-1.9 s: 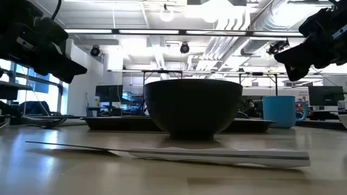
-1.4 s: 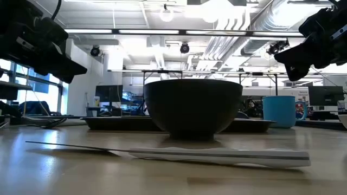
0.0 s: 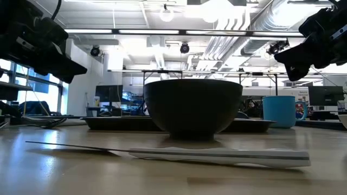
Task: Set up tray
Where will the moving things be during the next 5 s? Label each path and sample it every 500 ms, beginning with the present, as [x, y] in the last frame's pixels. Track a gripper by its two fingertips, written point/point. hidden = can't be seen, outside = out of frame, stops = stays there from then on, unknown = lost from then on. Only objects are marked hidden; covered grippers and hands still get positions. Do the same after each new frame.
robot's left gripper: [86, 75]/[83, 73] [91, 60]/[89, 56] [98, 10]/[96, 5] outside outside outside outside outside outside outside outside
robot's right gripper: [274, 61]/[274, 61] [274, 61]/[274, 61] [274, 61]/[274, 61] [273, 61]/[273, 61] outside outside outside outside [222, 4]/[223, 4] [242, 61]/[254, 63] [261, 94]/[273, 93]

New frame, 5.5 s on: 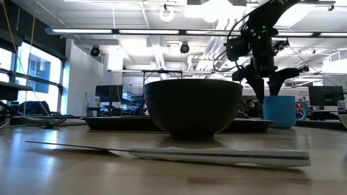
blue mug: [281, 112] [264, 101] hidden hidden hidden hidden hidden hidden hidden hidden hidden
beige plate: [344, 121] [344, 121] [344, 121] [344, 121] [344, 121] [344, 121] [344, 121] [344, 121] [344, 121] [344, 121] [345, 110]
robot's left gripper: outside outside outside outside outside outside outside outside outside [116, 2]/outside [116, 5]/[118, 1]
robot's right gripper: [263, 105]/[273, 104] [260, 98]/[261, 98] [215, 85]/[215, 85] [211, 102]/[211, 102] [211, 104]/[211, 104] [208, 104]/[213, 104] [207, 78]/[215, 80] [245, 50]/[254, 57] [345, 65]/[343, 73] outside outside

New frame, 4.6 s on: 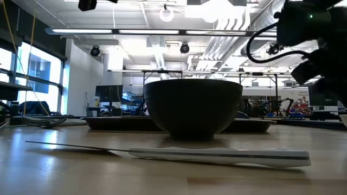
beige plate: [344, 121] [346, 107] hidden hidden [304, 12] [231, 27] [173, 88] [182, 108] [187, 117] [195, 116] [198, 118]
robot's left gripper: [116, 6]/[117, 2] [117, 4]/outside outside outside outside outside outside outside outside stops
robot's right gripper: outside outside outside outside outside [244, 46]/[244, 46] [212, 93]/[212, 93] [217, 104]/[217, 104] [224, 112]/[224, 112] [237, 115]/[237, 115] [234, 113]/[239, 114]

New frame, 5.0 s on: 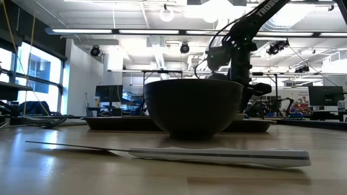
black bowl: [193, 108] [193, 108] [193, 108] [193, 108] [194, 108] [196, 105] [198, 95] [199, 92] [197, 103] [197, 108] [189, 108]
robot's right gripper: [233, 112]/[239, 114] [225, 76]/[233, 81] [213, 52]/[219, 61] [209, 79]/[213, 87] [208, 100]/[211, 105] [209, 102]/[209, 102] [208, 80]/[209, 80] [216, 97]/[217, 97] [216, 105]/[217, 105] [211, 104]/[216, 105] [204, 100]/[210, 103]

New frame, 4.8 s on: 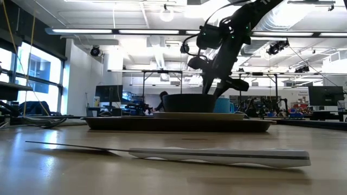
black bowl: [189, 108] [189, 108] [189, 108] [192, 108] [194, 108] stops
robot's left gripper: outside outside [119, 3]/outside [122, 2]/outside [121, 2]/outside [118, 4]/[120, 0] [118, 7]/[120, 3] [100, 28]/[103, 26] [99, 54]/[101, 53] [104, 78]/[105, 78] [103, 101]/[108, 100]
robot's right gripper: [202, 100]/[209, 103] [204, 93]/[210, 97] [209, 84]/[215, 87] [208, 101]/[214, 103] [213, 102]/[219, 104] [217, 103]/[223, 105] [214, 86]/[220, 89] [224, 53]/[229, 58] [237, 25]/[240, 32] [255, 21]/[257, 28] [245, 29]/[249, 34]

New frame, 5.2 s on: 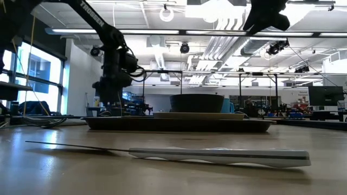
robot's left gripper: [106, 106]/[113, 104] [106, 111]/[111, 111] [106, 116]/[110, 117] [102, 119]/[104, 120] [97, 121]/[99, 122] [91, 114]/[93, 114] [92, 105]/[94, 105] [96, 110]/[94, 110] [91, 122]/[89, 122] [90, 125]/[90, 125] [93, 110]/[93, 110]

